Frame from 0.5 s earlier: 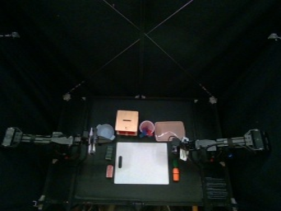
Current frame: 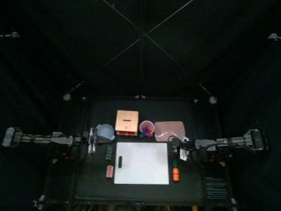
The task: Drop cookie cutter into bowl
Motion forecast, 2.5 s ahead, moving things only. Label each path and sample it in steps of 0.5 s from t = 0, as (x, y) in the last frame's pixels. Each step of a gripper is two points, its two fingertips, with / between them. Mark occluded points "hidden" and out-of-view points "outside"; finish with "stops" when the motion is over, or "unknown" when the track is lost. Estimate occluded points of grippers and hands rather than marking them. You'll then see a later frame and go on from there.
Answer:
right gripper: (173, 151)/(173, 149) (173, 151)/(173, 149) (164, 149)/(165, 148) (145, 143)/(145, 142) (126, 138)/(126, 136) (106, 132)/(107, 130)

